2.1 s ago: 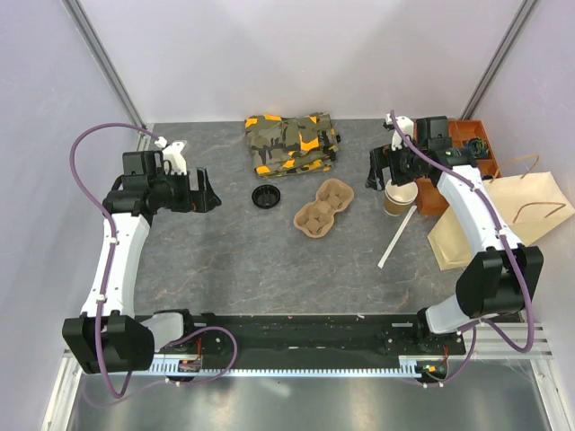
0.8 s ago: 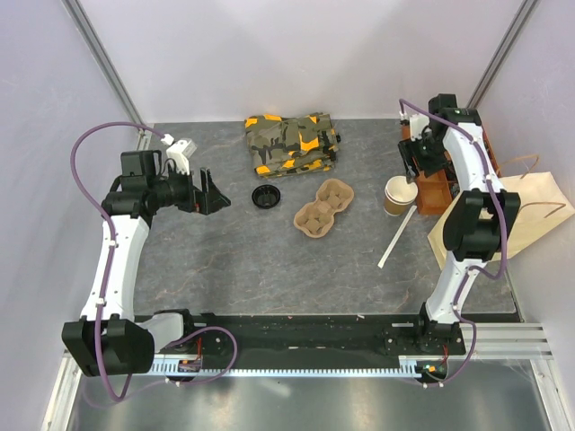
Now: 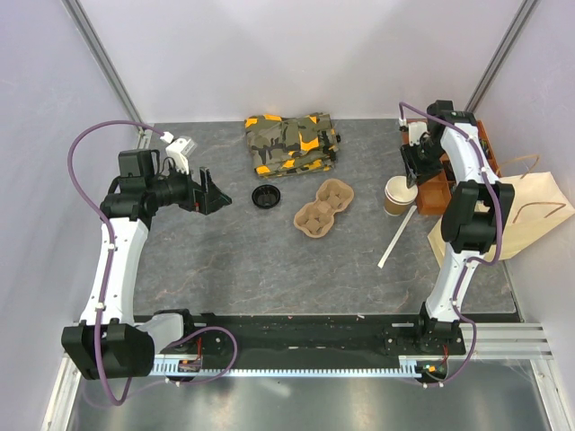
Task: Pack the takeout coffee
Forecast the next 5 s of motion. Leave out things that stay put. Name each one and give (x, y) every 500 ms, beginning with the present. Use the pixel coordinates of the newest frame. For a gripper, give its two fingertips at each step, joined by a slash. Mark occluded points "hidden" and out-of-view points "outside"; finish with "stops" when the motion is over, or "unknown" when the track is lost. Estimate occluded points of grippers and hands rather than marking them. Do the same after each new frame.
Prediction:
brown paper coffee cup: (400, 195) (398, 194) (396, 187) (398, 169) (371, 186) (326, 225) (295, 253) stops
robot's left gripper: (209, 192)/(230, 199) (211, 191)/(231, 199) (214, 191)/(233, 199) (215, 189)/(233, 198) (211, 190)/(232, 195) (181, 188)/(202, 181) (182, 192)/(199, 182) (182, 192)/(199, 182) (182, 192)/(199, 182) (183, 191)/(201, 183) (213, 188)/(231, 202)
robot's right gripper: (409, 186)/(418, 184) (414, 184)/(414, 184) (412, 182)/(412, 182) (419, 157)/(419, 157) (384, 181)/(384, 181) (318, 217)/(318, 217) (302, 236)/(302, 236) (296, 238)/(296, 238) (296, 239)/(297, 237) (289, 234)/(296, 222) (317, 177)/(335, 163)

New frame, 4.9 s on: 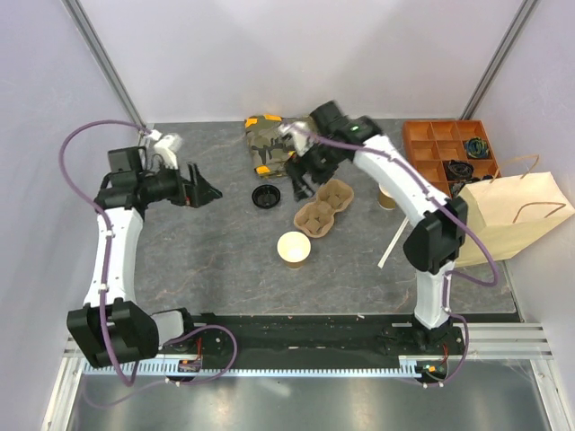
black plastic cup lid: (266, 196) (266, 196) (266, 196) (266, 196) (266, 196) (275, 198) (286, 201) (288, 225) (291, 248) (293, 256) (291, 258)
robot's left gripper: (201, 189)/(221, 194) (240, 192)/(244, 221) (254, 196)/(250, 218) (260, 201)/(257, 213) (262, 208)/(261, 212) (274, 194)/(274, 194) (283, 216)/(283, 216) (287, 238)/(287, 238) (288, 260)/(288, 260) (287, 266)/(287, 266) (289, 265)/(285, 269)
robot's right gripper: (297, 199)/(312, 182) (322, 164)/(342, 151) (321, 152)/(341, 139) (321, 153)/(340, 140) (328, 152)/(348, 140) (339, 153)/(358, 136) (350, 173)/(367, 140) (330, 221)/(332, 185) (307, 263)/(295, 229) (297, 260)/(291, 246) (297, 261)/(293, 249)

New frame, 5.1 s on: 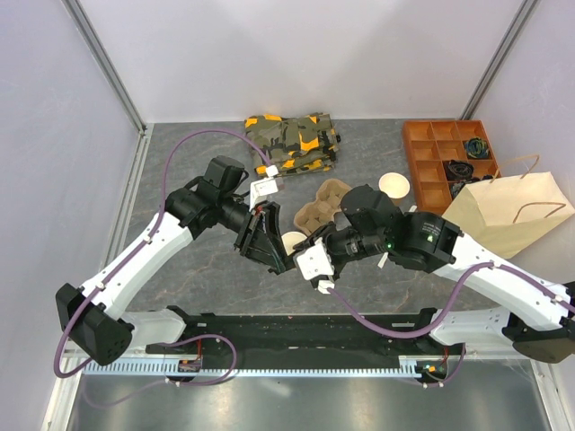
black plastic cup lid: (291, 259) (291, 259) (289, 260) (290, 248) (292, 240) (292, 238) (292, 237) (294, 242) (291, 255) (289, 258) (290, 260)
robot's left gripper: (289, 265)/(285, 269) (290, 261)/(283, 269) (289, 249)/(281, 263) (274, 221)/(273, 238) (262, 220)/(269, 230) (267, 235)/(273, 242) (271, 229)/(277, 235) (280, 223)/(284, 233) (293, 236)/(290, 247) (300, 243)/(297, 253) (298, 245)/(297, 249)
robot's right gripper: (298, 261)/(293, 249) (299, 262)/(295, 251) (299, 265)/(295, 254) (302, 242)/(302, 232) (305, 240)/(306, 235) (303, 237)/(305, 235) (302, 235)/(305, 235) (304, 240)/(307, 239) (302, 249)/(304, 248) (299, 252)/(301, 251) (299, 254)/(301, 252)

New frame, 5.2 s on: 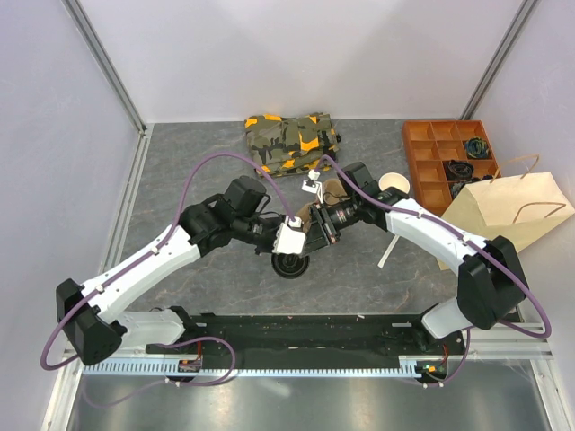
black plastic cup lid: (290, 261) (290, 262) (289, 262) (291, 253) (294, 243) (287, 243) (287, 240) (290, 242) (292, 244) stops
robot's left gripper: (298, 246)/(298, 248) (298, 247)/(298, 248) (296, 249)/(296, 249) (293, 230)/(293, 230) (295, 230)/(295, 230) (281, 231)/(281, 231) (281, 229)/(281, 229) (284, 230)/(284, 230) (285, 233)/(285, 233) stops
robot's right gripper: (299, 255)/(301, 253) (299, 254)/(301, 253) (297, 245)/(302, 242) (314, 209)/(326, 206) (319, 215)/(333, 212) (320, 218)/(332, 213) (318, 218)/(328, 215) stops

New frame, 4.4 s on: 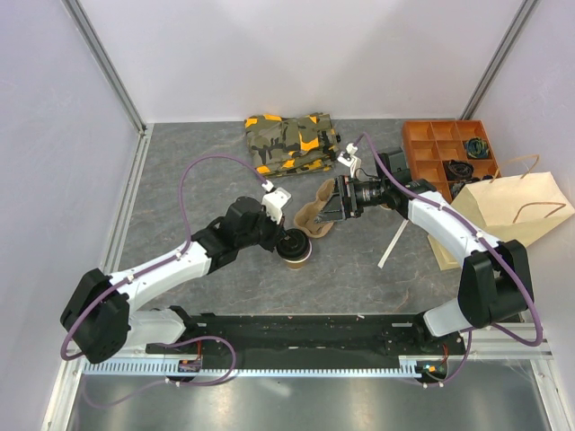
robot's left gripper: (287, 232)/(287, 232) (287, 235)/(287, 235) (289, 235)/(290, 236) (286, 233)/(288, 234) (288, 228)/(289, 229) (289, 230)/(290, 232) (288, 232)/(289, 234) (286, 233)/(288, 235) (282, 228)/(291, 237) (284, 233)/(284, 233) (291, 250)/(291, 250)
robot's right gripper: (316, 220)/(325, 218) (316, 220)/(325, 218) (316, 220)/(326, 218) (316, 220)/(326, 218) (316, 221)/(326, 218) (315, 221)/(325, 219) (316, 221)/(325, 219) (315, 221)/(325, 219) (315, 222)/(325, 220) (301, 227)/(303, 227) (291, 246)/(291, 246)

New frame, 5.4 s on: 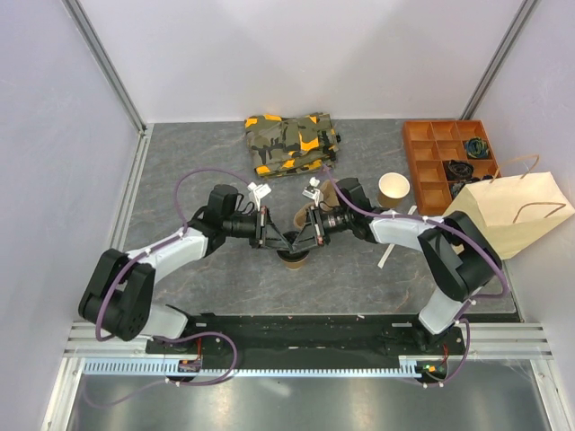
robot's right gripper: (291, 251)/(291, 251) (293, 253)/(293, 253) (293, 252)/(293, 252) (290, 234)/(290, 234) (306, 233)/(306, 233) (308, 238)/(309, 237) (304, 233)/(305, 232) (304, 240)/(305, 239) (302, 238)/(303, 237) (300, 243)/(301, 242) (297, 252)/(299, 250)

